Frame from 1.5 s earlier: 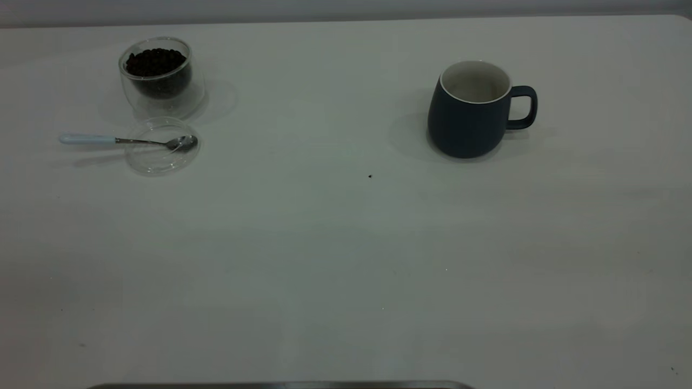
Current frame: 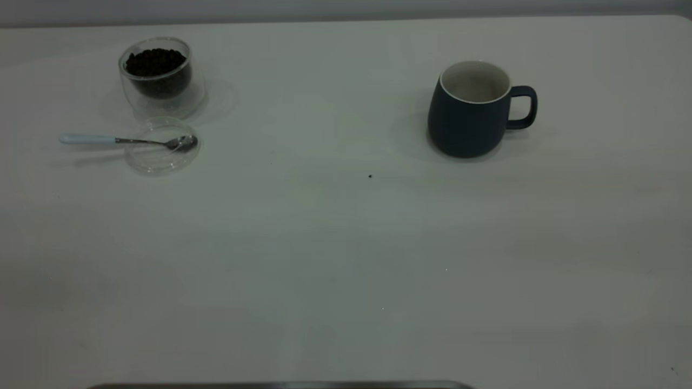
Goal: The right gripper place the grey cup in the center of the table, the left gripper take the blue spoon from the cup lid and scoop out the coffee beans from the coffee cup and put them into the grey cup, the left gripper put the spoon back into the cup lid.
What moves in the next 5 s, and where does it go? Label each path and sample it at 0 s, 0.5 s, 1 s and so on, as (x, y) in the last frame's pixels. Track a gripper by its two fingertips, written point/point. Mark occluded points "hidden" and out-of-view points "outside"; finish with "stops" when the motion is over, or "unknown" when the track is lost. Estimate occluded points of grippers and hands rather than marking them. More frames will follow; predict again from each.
dark grey mug: (475, 109) (475, 109) (475, 109) (475, 109) (475, 109) (475, 109) (474, 110) (454, 116) (415, 115) (362, 112) (331, 119)
robot's right gripper: outside outside (662, 97)/outside (588, 16)/(620, 17) outside (510, 63)/(534, 66) (498, 85)/(522, 91) (450, 100)/(475, 102) (404, 89)/(430, 89) (354, 76)/(381, 76) (323, 81)/(351, 80)

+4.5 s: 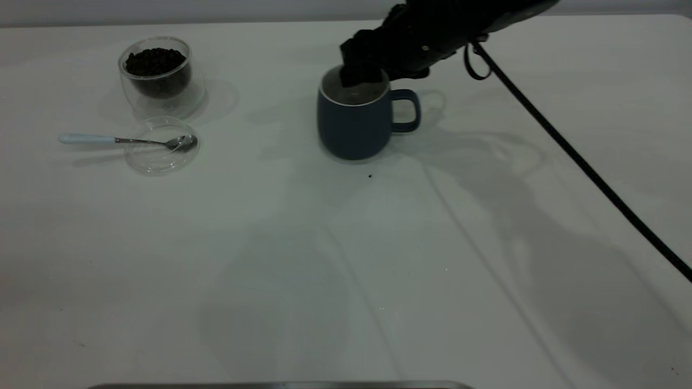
dark grey mug: (360, 112) (331, 119) stops
robot's right gripper: (352, 76)/(379, 76) (323, 81)/(351, 80) (335, 51)/(360, 44) outside outside outside outside outside outside outside outside

